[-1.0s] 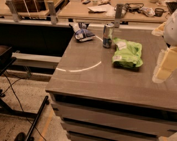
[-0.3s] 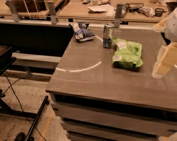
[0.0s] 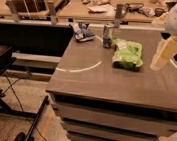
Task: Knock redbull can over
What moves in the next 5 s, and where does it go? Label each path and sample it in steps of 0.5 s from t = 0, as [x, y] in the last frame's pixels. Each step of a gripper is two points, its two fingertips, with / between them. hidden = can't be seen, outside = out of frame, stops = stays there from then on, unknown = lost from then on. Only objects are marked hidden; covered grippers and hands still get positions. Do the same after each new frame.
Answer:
robot gripper: [154, 68]/[152, 23] [147, 52]/[150, 14] [133, 35]/[142, 4] [122, 27]/[133, 2] [114, 27]/[126, 5] [107, 31]/[120, 12] [104, 35]/[117, 17] [103, 36]/[115, 19] [103, 35]/[111, 24] [105, 33]/[109, 27] [102, 34]/[105, 27]

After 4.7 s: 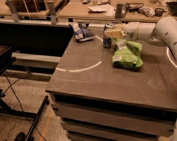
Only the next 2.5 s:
blue and silver Red Bull can: [108, 36] [105, 34] [102, 33] [96, 44] [93, 52] [91, 56]
robot gripper: [105, 33]/[108, 28] [101, 34]/[104, 27] [97, 35]/[100, 25] [91, 48]/[91, 35] [89, 57]/[86, 43] [88, 61]/[84, 46]

